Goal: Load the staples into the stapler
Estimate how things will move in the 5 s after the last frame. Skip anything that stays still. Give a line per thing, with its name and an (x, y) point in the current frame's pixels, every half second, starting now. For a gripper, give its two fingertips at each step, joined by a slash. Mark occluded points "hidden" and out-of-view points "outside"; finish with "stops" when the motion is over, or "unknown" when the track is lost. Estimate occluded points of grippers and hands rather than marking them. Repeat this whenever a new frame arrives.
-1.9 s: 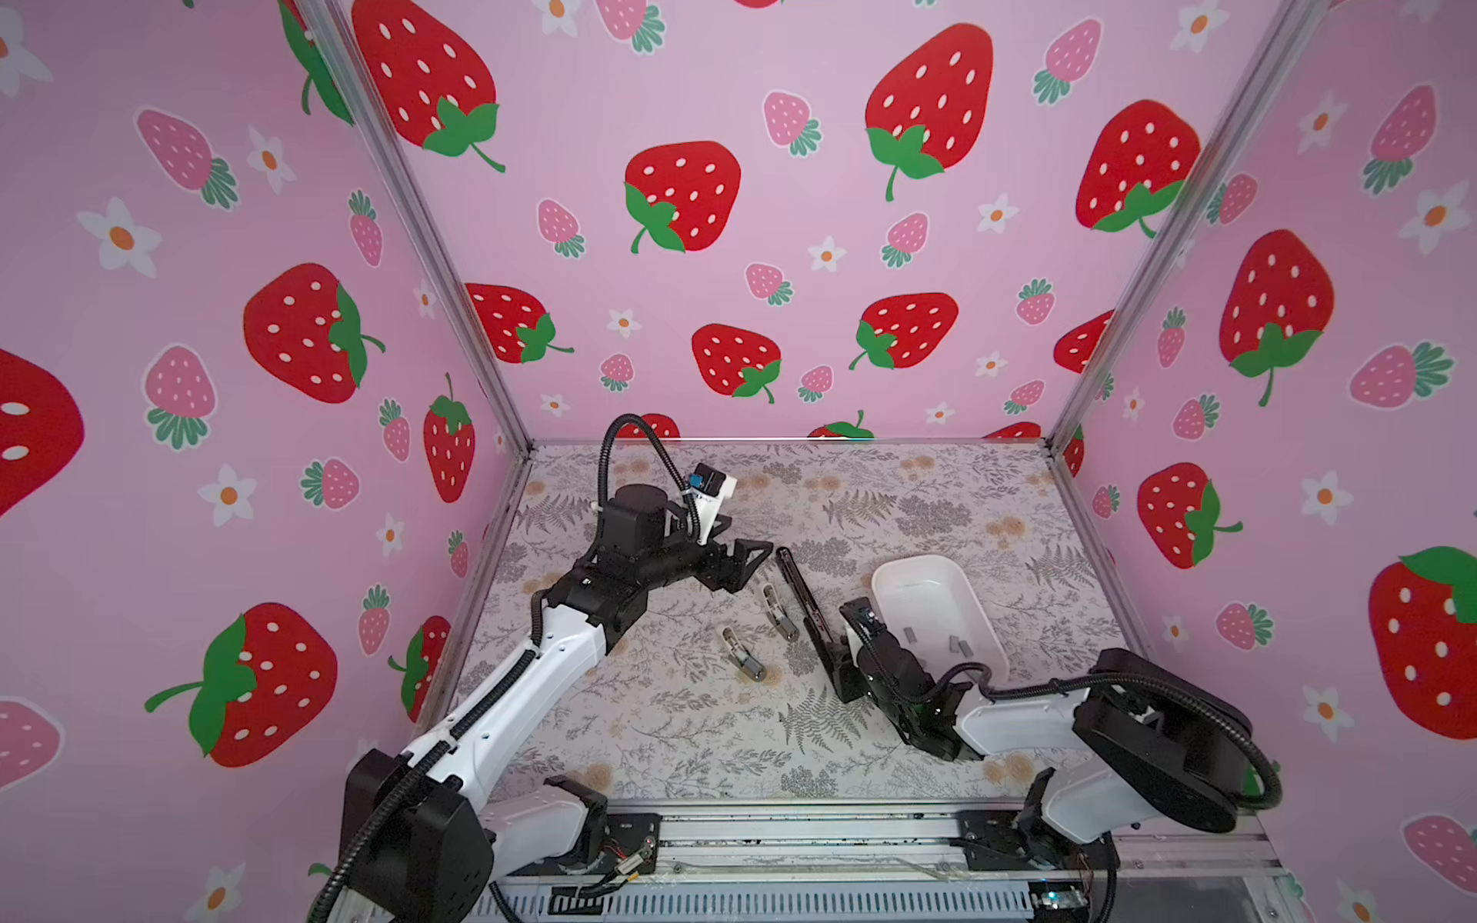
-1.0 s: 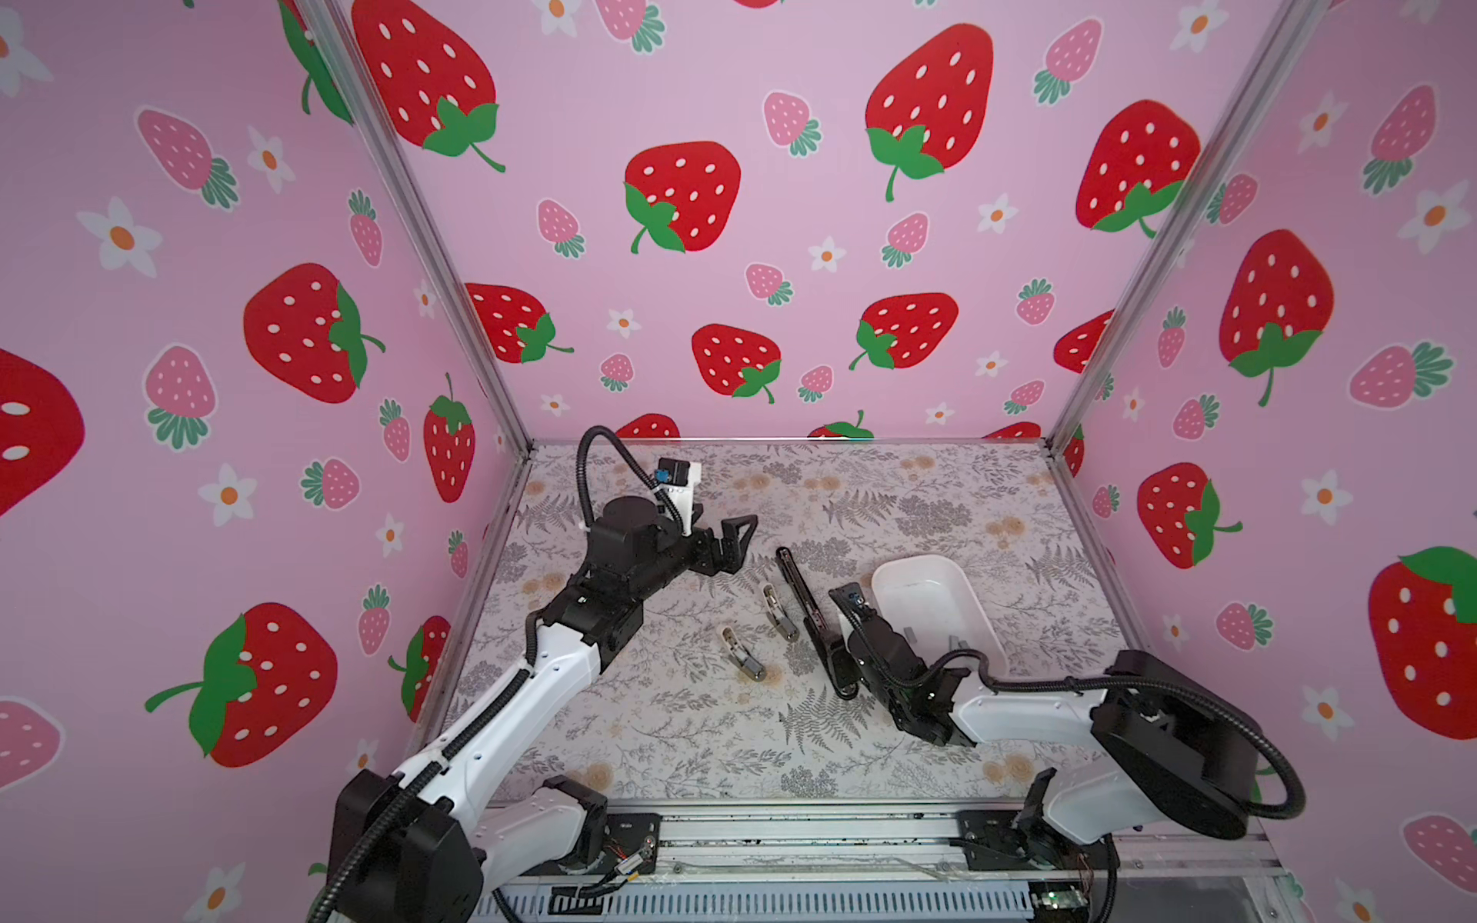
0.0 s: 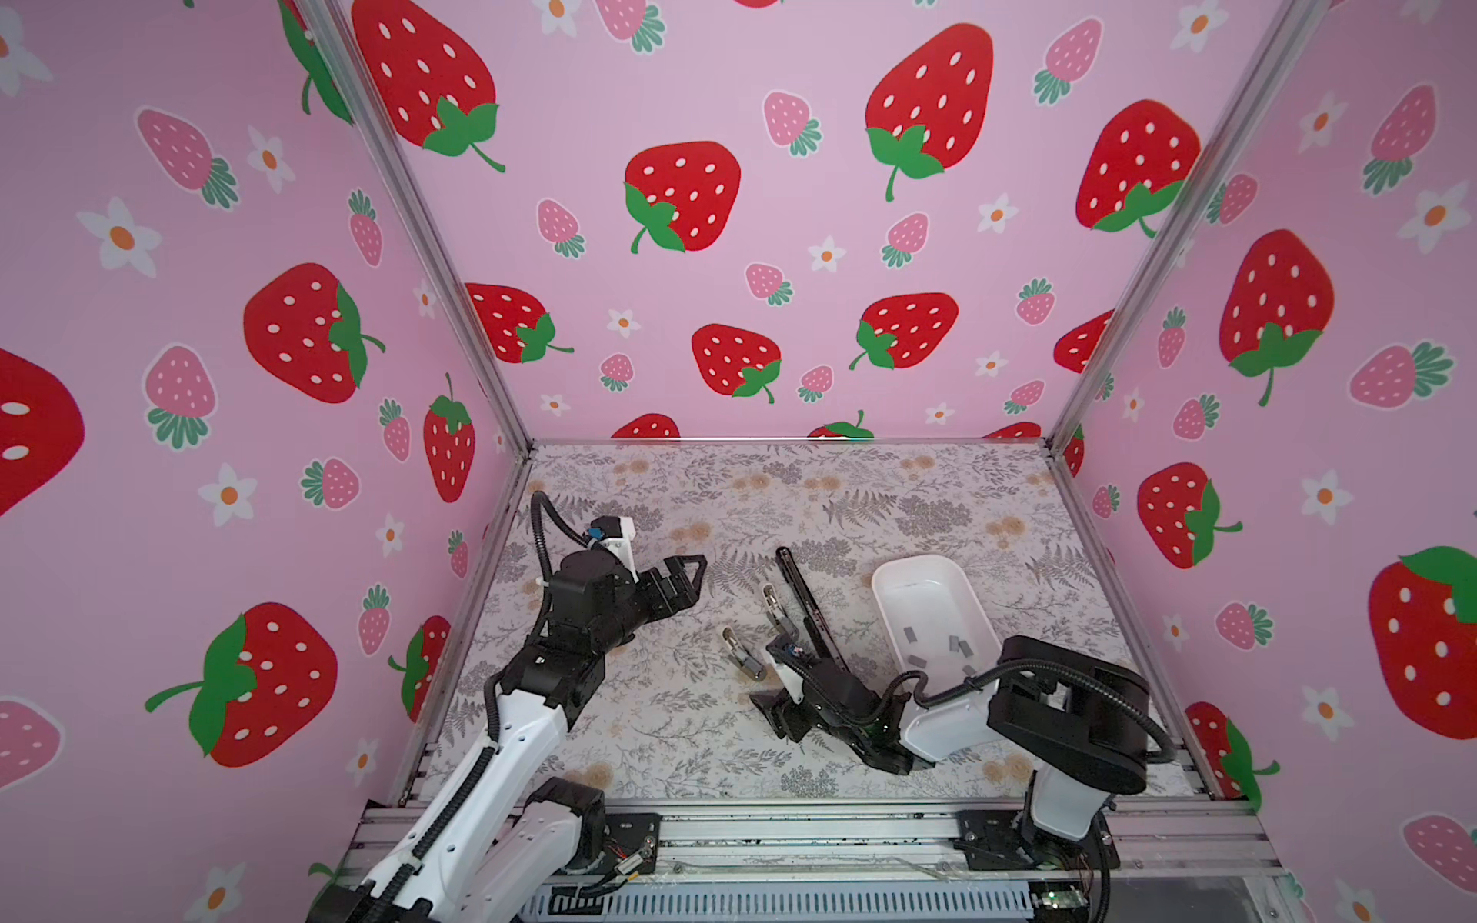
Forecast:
robot's left gripper: (661, 570)/(704, 559) (662, 585)/(705, 572) (658, 594)/(698, 578) (665, 600)/(688, 590) (691, 609)/(708, 604) (705, 606)/(722, 604) (723, 612)/(738, 616) (724, 614)/(741, 619) (717, 613)/(733, 619) stops
robot's right gripper: (751, 698)/(779, 670) (747, 685)/(769, 663) (747, 682)/(760, 668) (741, 678)/(752, 667) (734, 674)/(745, 664) (732, 669)/(743, 659) (733, 667)/(744, 658) (736, 671)/(754, 658) (746, 660)/(764, 647) (723, 645)/(735, 635) (729, 647)/(739, 640)

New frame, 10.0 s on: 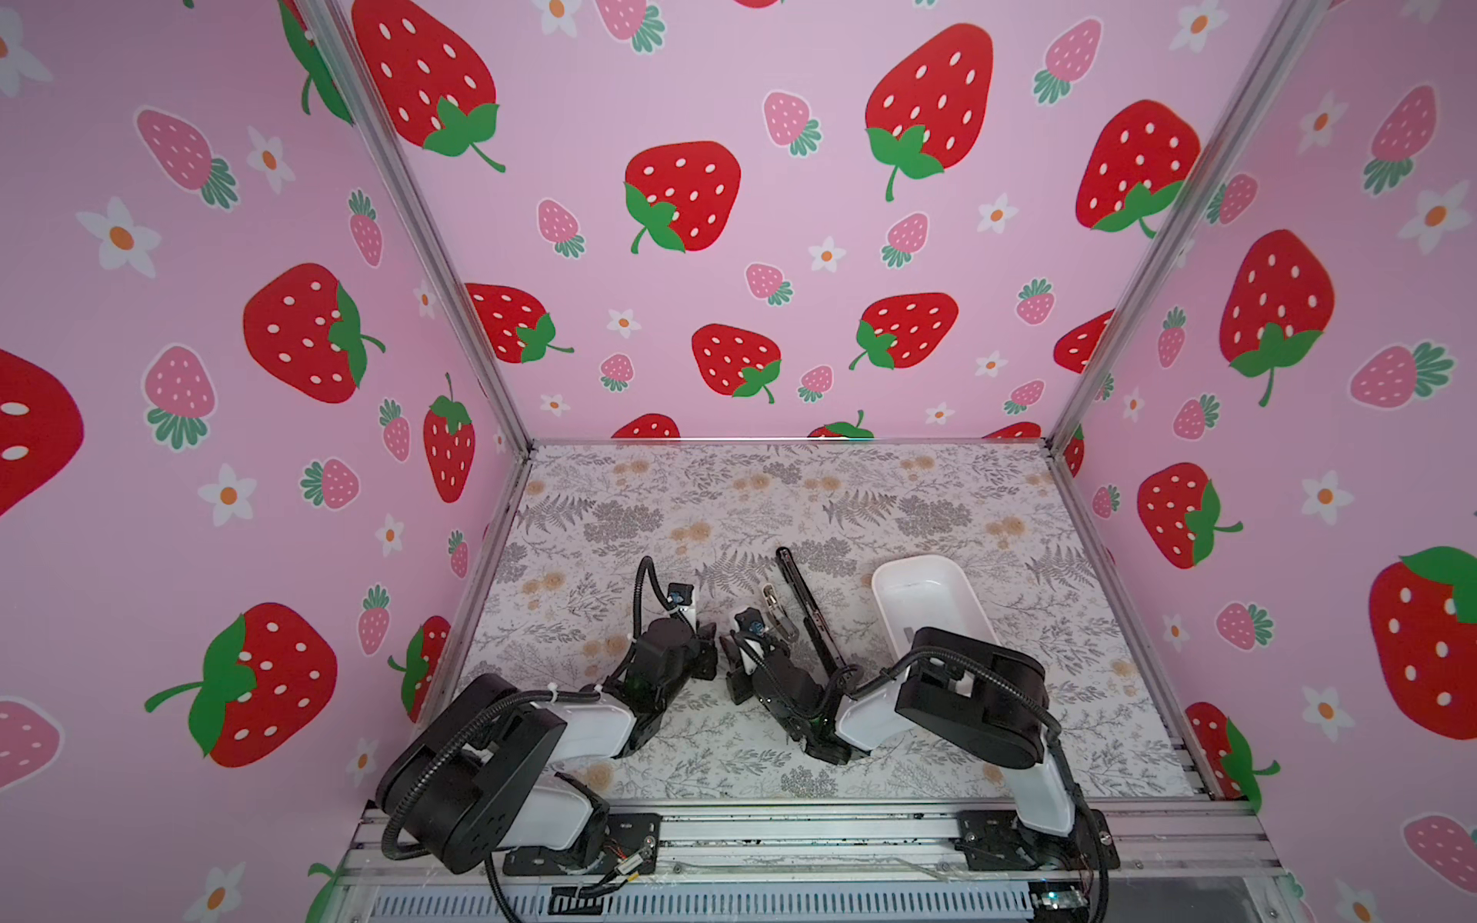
robot's left gripper: (703, 619)/(717, 621) (698, 615)/(713, 617) (698, 616)/(712, 617) (700, 624)/(717, 624) (710, 657)/(728, 658) (724, 661)/(729, 661) (728, 657)/(731, 657) (741, 648)/(743, 647) stops
robot's right gripper: (725, 644)/(734, 639) (728, 650)/(742, 640) (731, 659)/(749, 644) (752, 675)/(775, 652) (749, 681)/(772, 658) (750, 681)/(771, 658) (755, 680)/(778, 657) (760, 662)/(785, 642) (738, 628)/(775, 608) (727, 612)/(760, 602) (724, 620)/(749, 613)

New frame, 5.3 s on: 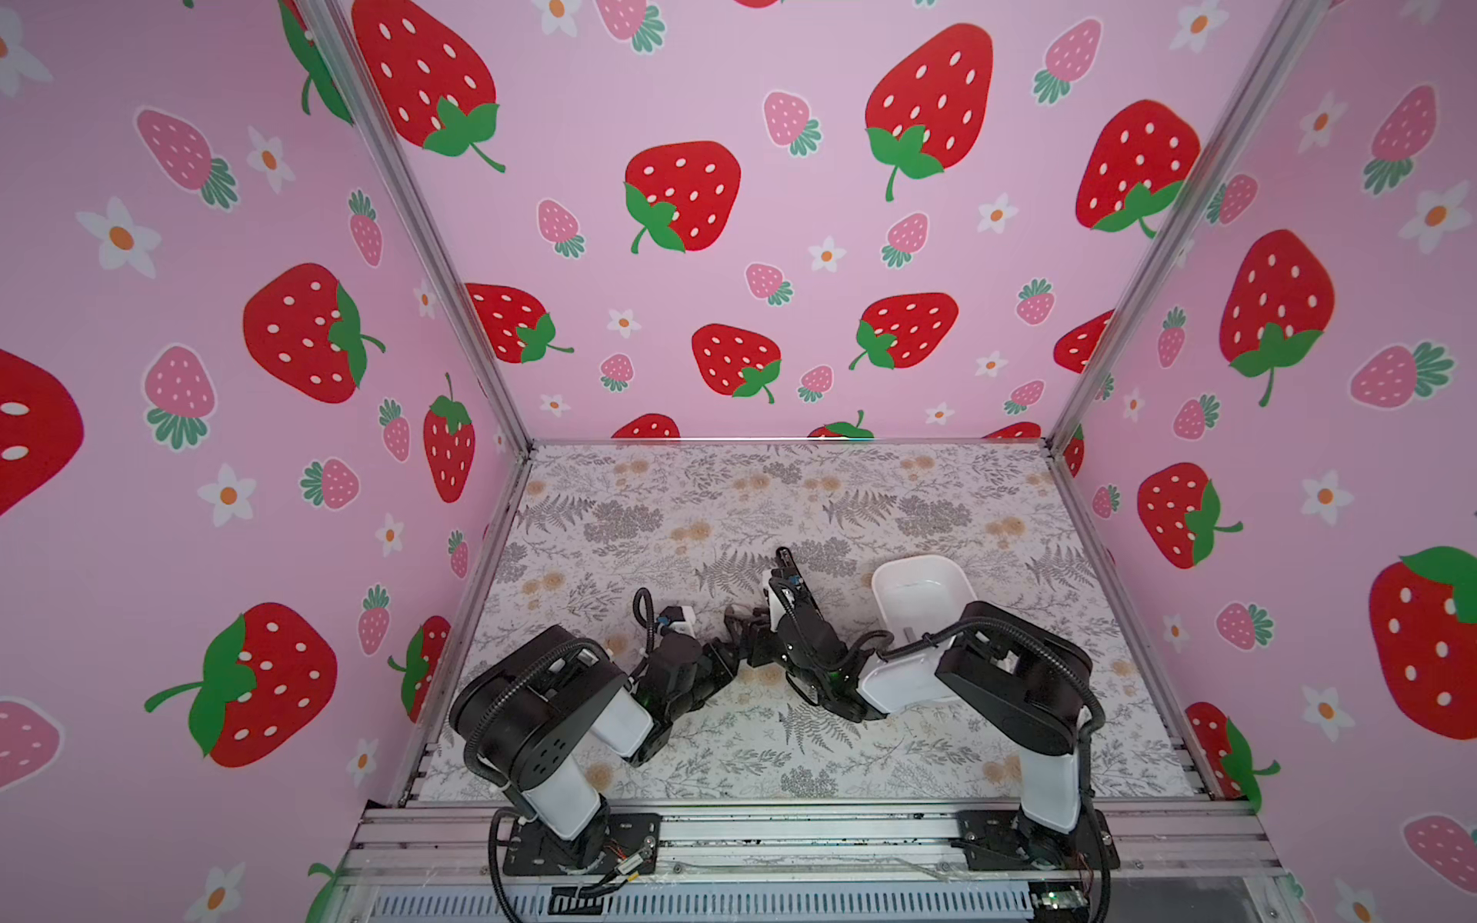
robot's left gripper: (742, 644)/(744, 643) (743, 644)/(744, 643) (743, 644)/(744, 642) (740, 645)/(747, 640) (713, 656)/(725, 647) (654, 641)/(672, 629) (675, 616)/(694, 608) (675, 605)/(694, 598) (680, 606)/(699, 598) (683, 605)/(702, 597) (693, 590)/(712, 584)
robot's right gripper: (725, 618)/(752, 612) (721, 620)/(750, 616) (727, 613)/(747, 610) (731, 612)/(743, 610) (733, 617)/(744, 613) (739, 653)/(760, 639) (737, 628)/(755, 616) (730, 638)/(741, 630) (740, 643)/(749, 637) (738, 641)/(749, 634) (753, 622)/(778, 610)

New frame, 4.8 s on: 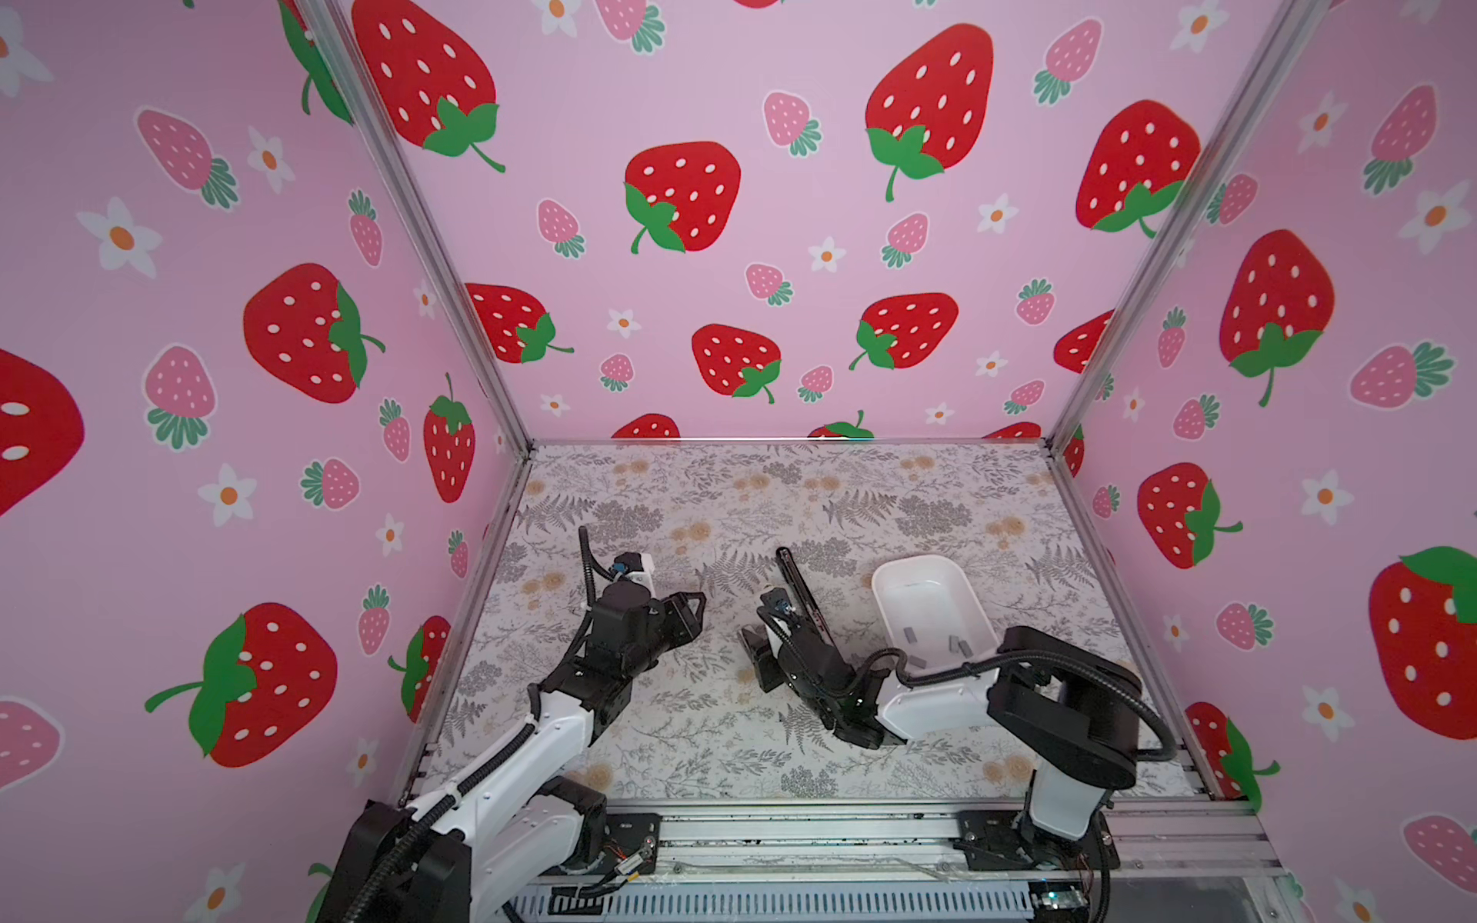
small beige stapler: (778, 614) (778, 614) (778, 614) (778, 614) (777, 614) (773, 616) (768, 613) (762, 609) (757, 619) (754, 632) (752, 639)
robot's left gripper: (685, 599)/(704, 592) (699, 572)/(718, 567) (708, 542)/(728, 537) (710, 547)/(730, 542) (709, 546)/(729, 542) (709, 545)/(729, 541) (708, 545)/(729, 541) (708, 545)/(728, 541) (695, 542)/(715, 537) (694, 549)/(713, 542) (705, 550)/(720, 545)
robot's right gripper: (743, 632)/(765, 620) (785, 643)/(812, 630) (789, 646)/(821, 632) (776, 641)/(811, 624) (776, 631)/(812, 614) (767, 636)/(789, 625) (769, 632)/(794, 622) (765, 635)/(789, 623) (762, 641)/(775, 633) (746, 657)/(758, 649) (756, 656)/(773, 647)

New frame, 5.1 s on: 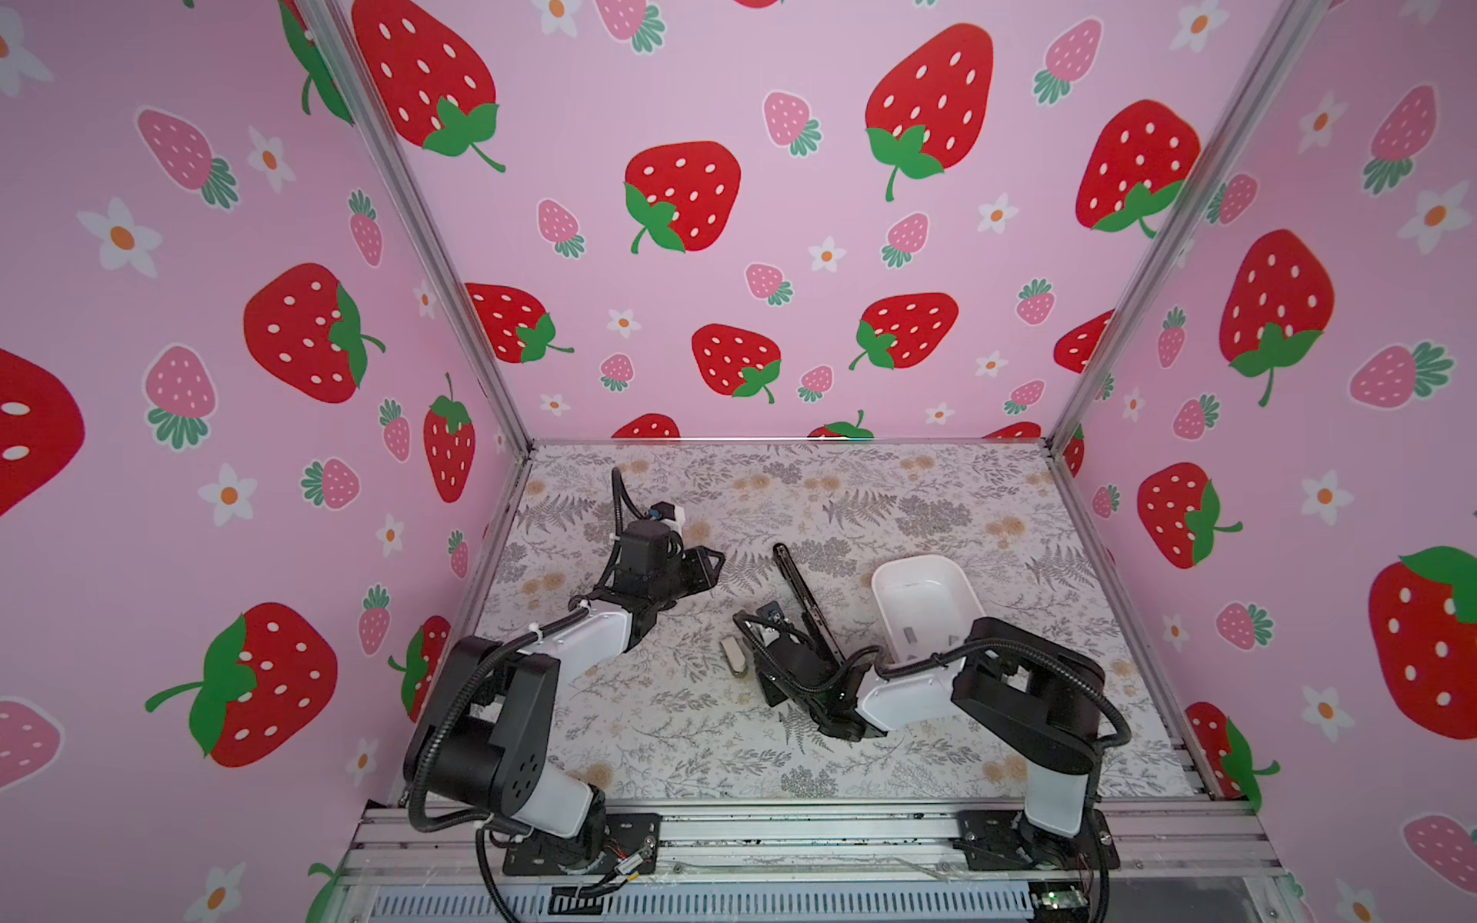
robot's left gripper: (709, 556)/(722, 552) (713, 573)/(725, 571) (712, 577)/(722, 577) (718, 600)/(728, 601) (737, 601)/(747, 604) (754, 615)/(763, 621) stops

